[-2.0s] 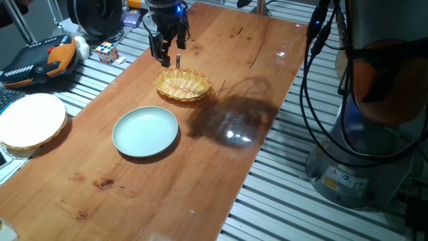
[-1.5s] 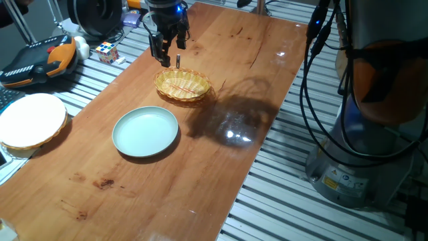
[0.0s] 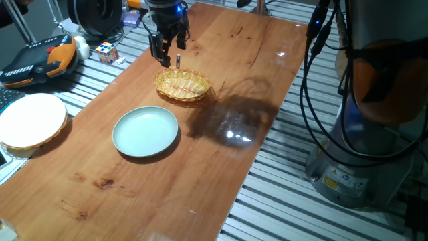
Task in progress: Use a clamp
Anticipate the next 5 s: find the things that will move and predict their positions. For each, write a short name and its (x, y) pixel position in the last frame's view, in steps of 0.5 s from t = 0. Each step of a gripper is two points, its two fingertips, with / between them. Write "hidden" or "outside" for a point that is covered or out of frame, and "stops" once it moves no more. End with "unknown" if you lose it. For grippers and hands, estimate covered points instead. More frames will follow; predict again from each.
gripper: (166, 65)/(182, 48) (166, 65)/(182, 48) (166, 65)/(182, 48) (169, 64)/(180, 53) (174, 61)/(177, 57) (175, 60)/(175, 60) (176, 62)/(176, 62) (176, 64)/(176, 64) (176, 68)/(176, 68) (176, 71)/(176, 71) (178, 71)/(178, 71)

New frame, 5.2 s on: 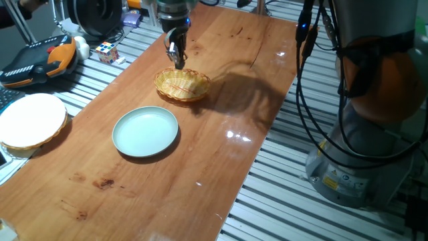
gripper: (180, 67)/(180, 67) (179, 66)/(179, 66) (179, 66)/(179, 66) (179, 66)/(179, 66) (177, 57)/(177, 57) (180, 56)/(180, 56) (181, 53)/(181, 53) (180, 52)/(180, 52) (178, 54)/(181, 50) stops

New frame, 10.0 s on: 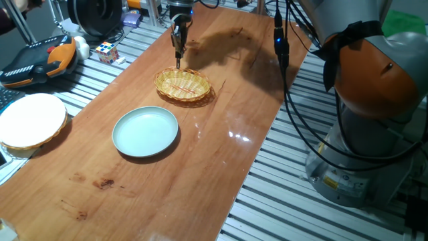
small metal clamp: (178, 62) (178, 59) (174, 57) (170, 61) (166, 67) (165, 72) (164, 72) (161, 76) (159, 83) (157, 93) (157, 98)
gripper: (179, 57)/(179, 57) (179, 54)/(179, 53) (176, 51)/(176, 51) (171, 54)/(171, 54) (167, 61)/(167, 60) (166, 66)/(166, 66) (166, 66)/(166, 66) (164, 68)/(164, 68) (157, 79)/(157, 79) (156, 88)/(157, 88) (158, 94)/(158, 94)

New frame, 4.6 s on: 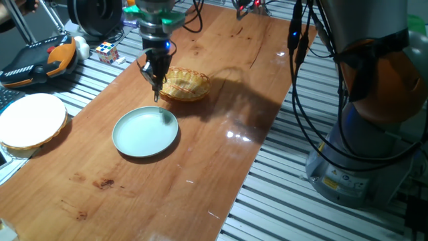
small metal clamp: (156, 95) (157, 98) (158, 102) stops
gripper: (157, 89)/(157, 89) (158, 95)/(158, 95) (159, 99)/(159, 99) (159, 100)/(159, 100) (157, 101)/(160, 99) (156, 101)/(161, 98) (156, 96)/(163, 91) (159, 80)/(165, 76) (166, 68)/(166, 68) (165, 64)/(165, 64) (166, 62)/(166, 62)

